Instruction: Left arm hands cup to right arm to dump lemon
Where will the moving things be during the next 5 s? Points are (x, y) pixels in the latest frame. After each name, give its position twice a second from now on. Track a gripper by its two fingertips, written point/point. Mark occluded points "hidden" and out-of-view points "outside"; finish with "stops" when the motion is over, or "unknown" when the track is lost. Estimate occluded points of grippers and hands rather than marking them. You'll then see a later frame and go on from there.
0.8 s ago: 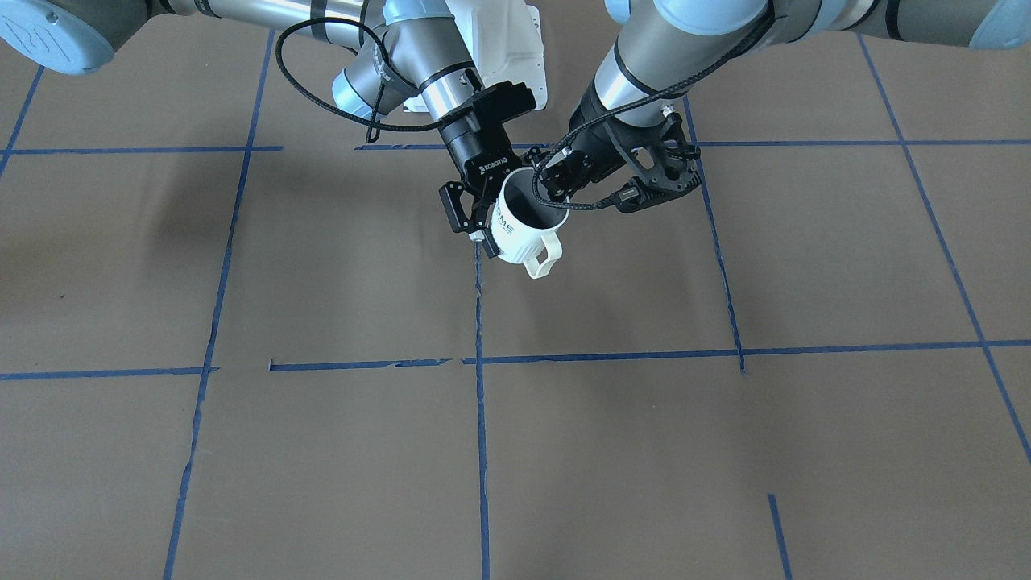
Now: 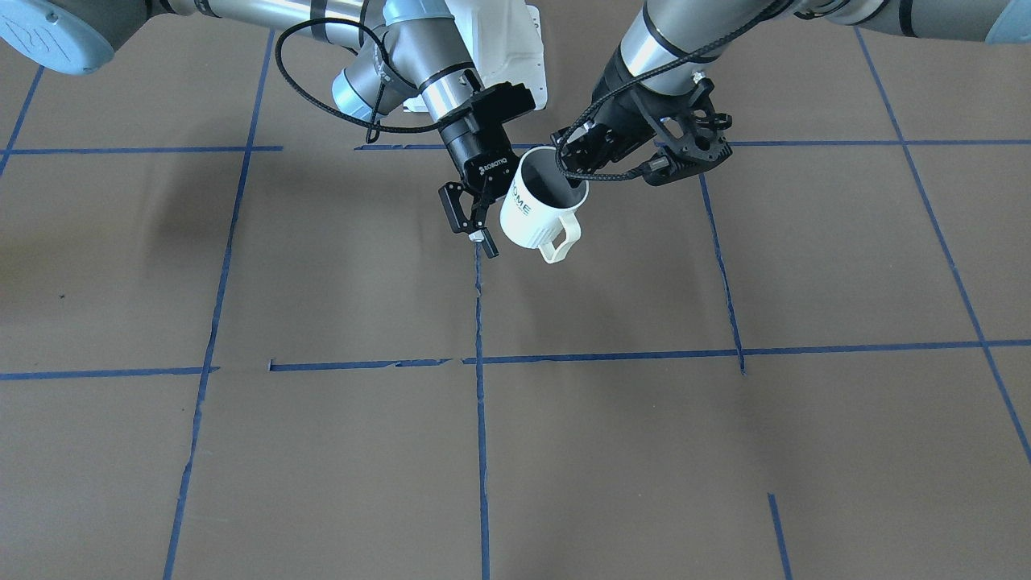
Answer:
white mug: (543, 203) (637, 227) (722, 240) (783, 232) (845, 223) (851, 224) (843, 229) (839, 236) (835, 242) stops
robot's left gripper: (574, 182)/(572, 182) (649, 198)/(647, 199) (772, 229)/(769, 229) (865, 227)/(862, 227) (892, 214)/(889, 213) (907, 207)/(905, 207) (870, 216)/(868, 216) (865, 230)/(861, 230) (885, 234)/(847, 233) (992, 227)/(928, 220) outside/(1017, 177)
robot's right gripper: (551, 230)/(498, 257) (547, 232)/(494, 259) (533, 247)/(479, 274) (472, 298)/(414, 328) (380, 345)/(316, 376) (233, 348)/(162, 374) (76, 322)/(3, 351) (6, 290)/outside outside outside outside

